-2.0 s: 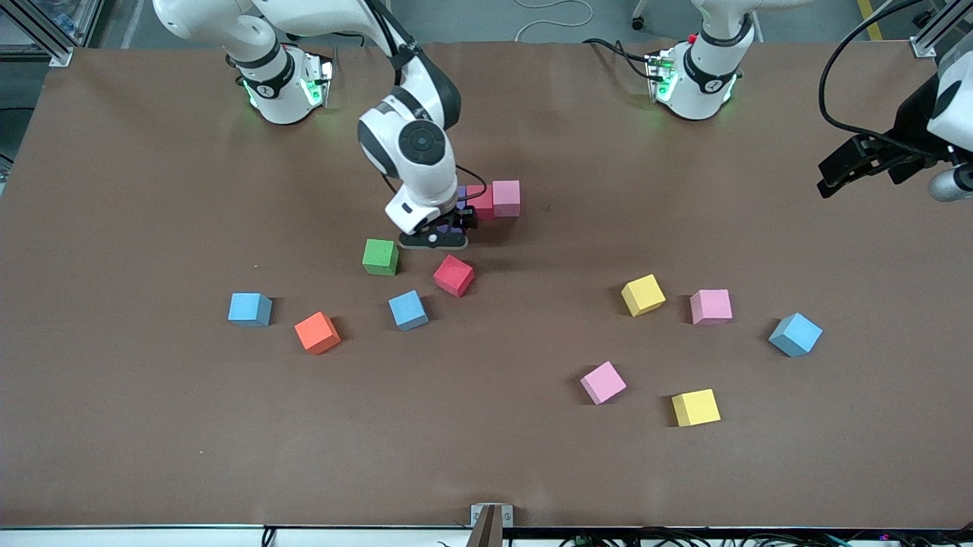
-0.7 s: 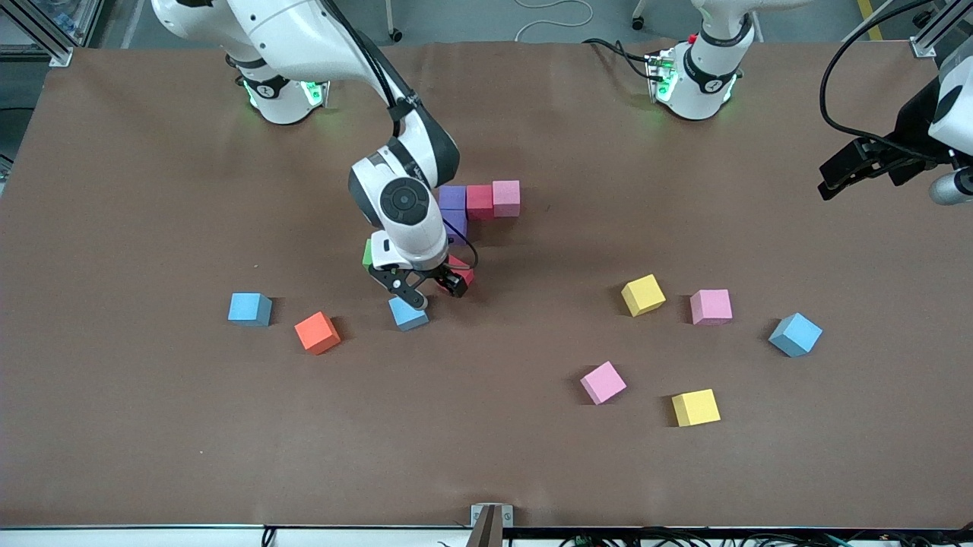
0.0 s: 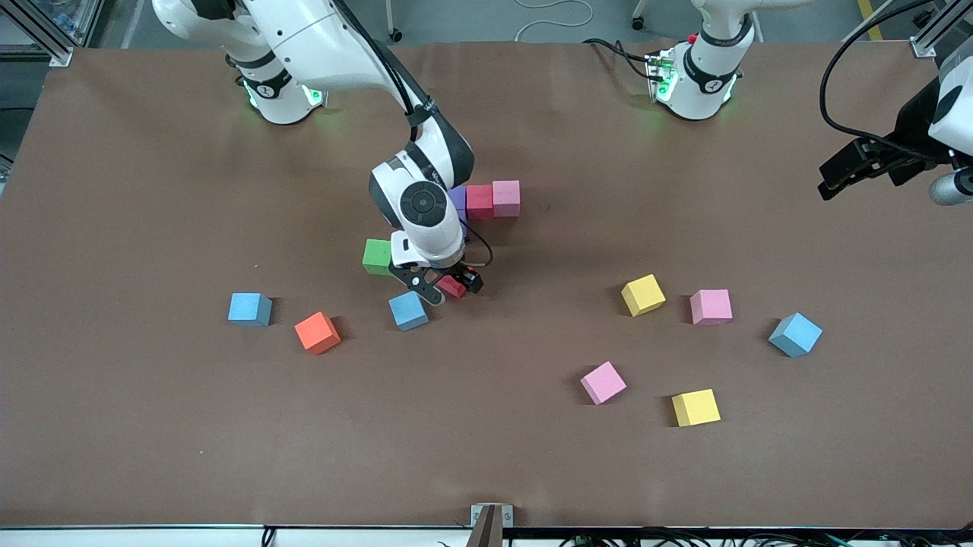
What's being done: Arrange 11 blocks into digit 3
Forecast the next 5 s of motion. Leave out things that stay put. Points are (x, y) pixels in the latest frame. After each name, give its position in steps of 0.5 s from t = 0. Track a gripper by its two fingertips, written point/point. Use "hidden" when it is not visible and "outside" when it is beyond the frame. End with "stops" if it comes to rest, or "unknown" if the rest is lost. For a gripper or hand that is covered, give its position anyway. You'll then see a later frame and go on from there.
red cube: (453, 278) (453, 280) (452, 279) (452, 268) (452, 258) stops
robot's left gripper: (824, 195)/(890, 181) (824, 195)/(889, 181) (824, 195)/(889, 181) (824, 195)/(889, 181) (824, 195)/(889, 182) (824, 195)/(889, 182) (820, 195)/(885, 182) (806, 201)/(871, 189) (796, 200)/(861, 189) stops
robot's right gripper: (438, 265)/(469, 287) (441, 264)/(470, 284) (442, 270)/(464, 279) (435, 268)/(458, 269) (437, 258)/(460, 258) (435, 254)/(458, 254) stops

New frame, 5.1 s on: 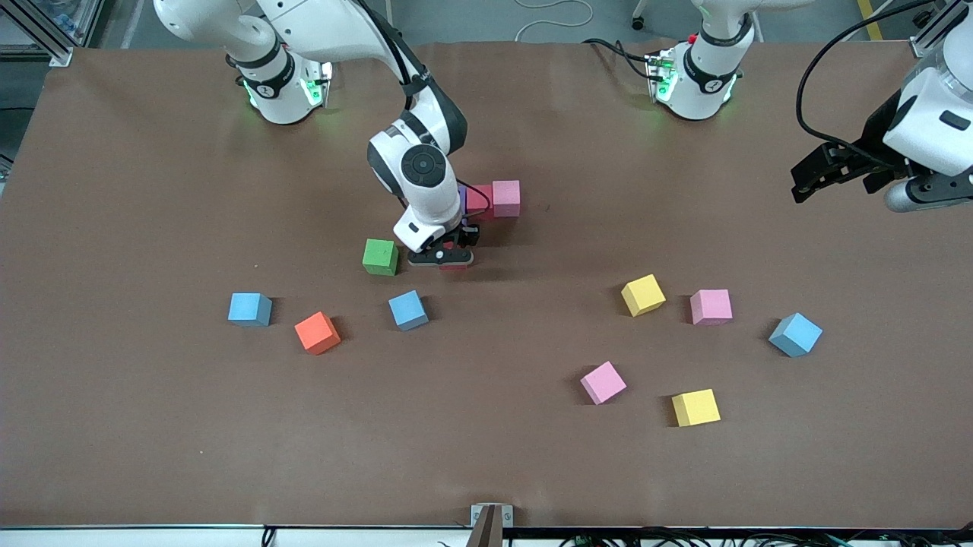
robot's left gripper: (797, 198)/(863, 189) (777, 193)/(843, 188) (775, 192)/(842, 189) (774, 191)/(842, 189) (774, 190)/(841, 190) (780, 190)/(848, 192) (781, 188)/(849, 189) (792, 187)/(860, 187) (804, 193)/(873, 190) (820, 186)/(890, 181) (830, 182)/(901, 175)
robot's right gripper: (439, 249)/(462, 248) (430, 246)/(468, 245) (434, 246)/(472, 245) (416, 249)/(458, 250) (358, 267)/(400, 275) (301, 268)/(346, 283) (296, 267)/(344, 281) (309, 263)/(358, 275) (305, 266)/(354, 278) (291, 282)/(341, 295) (271, 288)/(320, 303)

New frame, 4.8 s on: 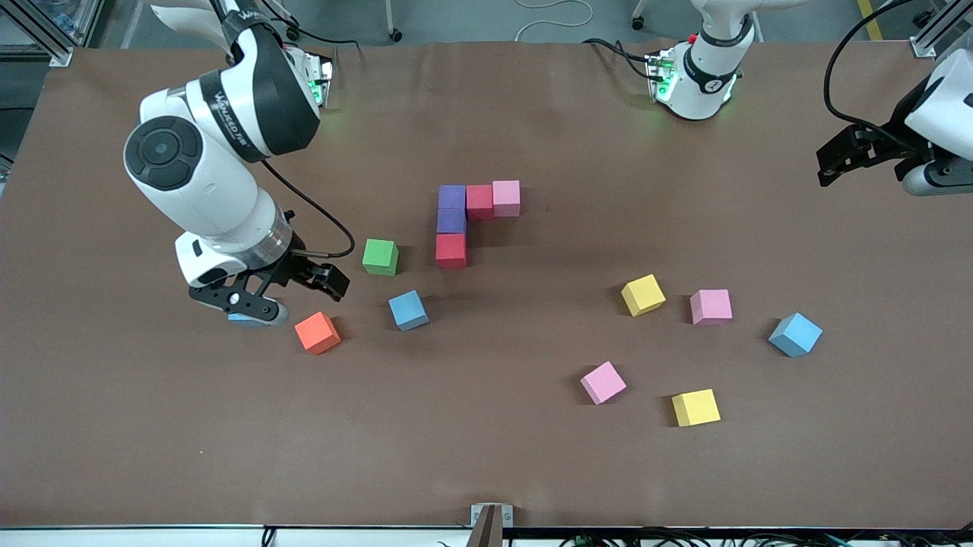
robot's left gripper: (823, 182)/(894, 176) (832, 183)/(903, 176) (822, 180)/(893, 175) (813, 176)/(883, 172) (810, 175)/(880, 172) (811, 175)/(881, 171) (812, 176)/(882, 172) (777, 214)/(841, 213) (685, 296)/(737, 289) (635, 347)/(677, 333) (614, 374)/(650, 353)
robot's right gripper: (288, 282)/(338, 296) (249, 296)/(295, 315) (301, 292)/(339, 317) (356, 288)/(388, 316) (362, 287)/(393, 315) (361, 288)/(392, 316) (358, 289)/(390, 317) stops

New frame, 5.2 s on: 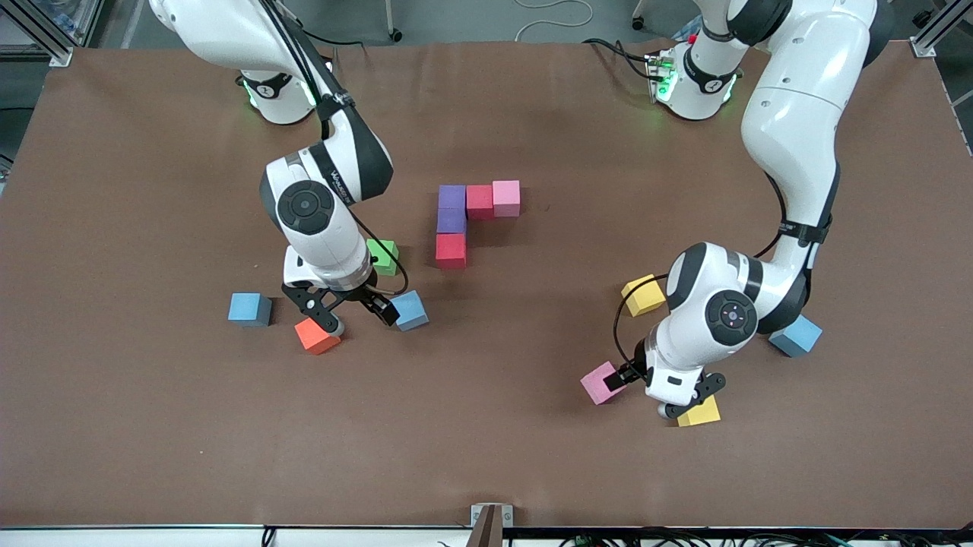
pink cube: (604, 383) (603, 383) (602, 383) (592, 376) (549, 336) (519, 273) (508, 262) (494, 258) (488, 257) (484, 252) (480, 249)
robot's left gripper: (612, 384)/(647, 362) (597, 399)/(630, 379) (592, 395)/(625, 377) (590, 391)/(608, 375) (548, 349)/(556, 327) (522, 284)/(522, 262) (512, 273)/(510, 252) (496, 270)/(495, 249) (488, 265)/(488, 245) (486, 262)/(487, 242) (483, 259)/(484, 239)
robot's right gripper: (355, 292)/(387, 320) (360, 292)/(392, 320) (370, 297)/(397, 327) (376, 298)/(398, 328) (383, 292)/(405, 322) (391, 291)/(411, 324) (393, 293)/(412, 326) (393, 294)/(412, 324) (398, 301)/(410, 320) (392, 300)/(405, 318) (386, 303)/(400, 320)

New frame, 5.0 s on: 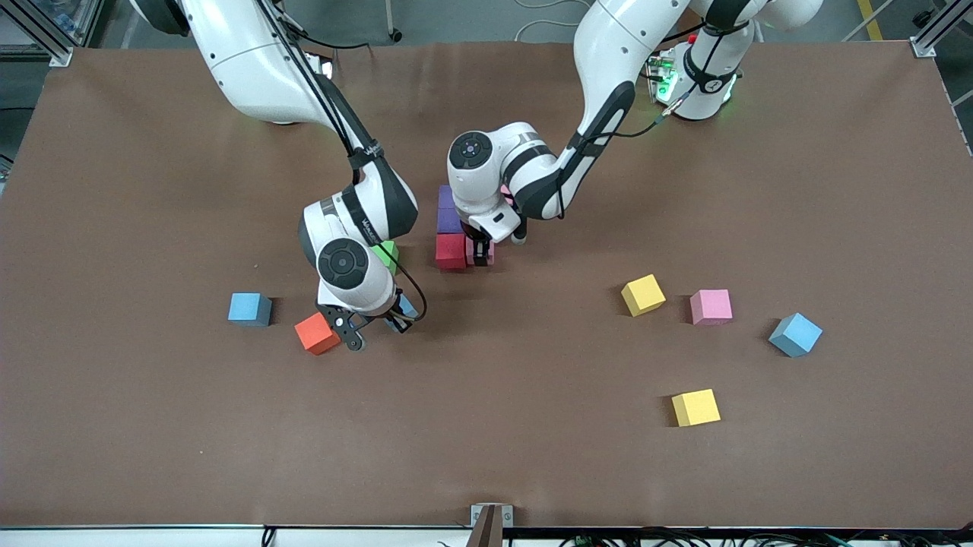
blue cube: (398, 313) (398, 313) (400, 312) (406, 309) (415, 304) (427, 301) (440, 295) (444, 290) (444, 287) stops
robot's left gripper: (483, 259)/(484, 239) (480, 261)/(481, 241) (480, 261)/(481, 241) (481, 269)/(484, 235) (480, 258)/(486, 223) (538, 286)/(555, 248) (607, 316)/(640, 285) (660, 318)/(696, 297) (639, 307)/(677, 291) (632, 303)/(669, 290) (631, 302)/(653, 292)
robot's right gripper: (386, 303)/(400, 320) (387, 305)/(401, 322) (387, 305)/(402, 322) (392, 303)/(408, 317) (401, 297)/(422, 306) (411, 294)/(434, 296) (432, 292)/(454, 293) (431, 292)/(453, 291) stops

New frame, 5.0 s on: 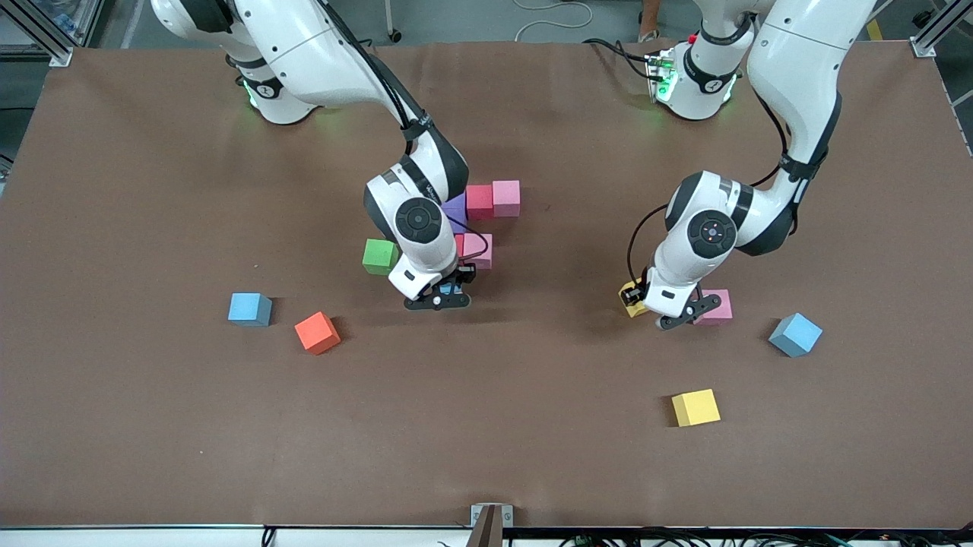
yellow cube: (640, 296) (598, 291) (559, 273) (535, 261) (522, 258) (516, 257) (513, 255) stops
robot's left gripper: (631, 302)/(653, 292) (593, 297)/(608, 281) (553, 279)/(560, 259) (535, 268)/(535, 247) (521, 267)/(519, 246) (518, 268)/(516, 247) (515, 264)/(513, 244) stops
robot's right gripper: (435, 286)/(457, 284) (436, 285)/(458, 283) (437, 283)/(459, 282) (438, 283)/(459, 281) (438, 279)/(459, 278) (438, 279)/(459, 278) (427, 277)/(465, 275) (425, 280)/(464, 278) (400, 285)/(441, 284) (336, 295)/(379, 302) (272, 311)/(310, 329)

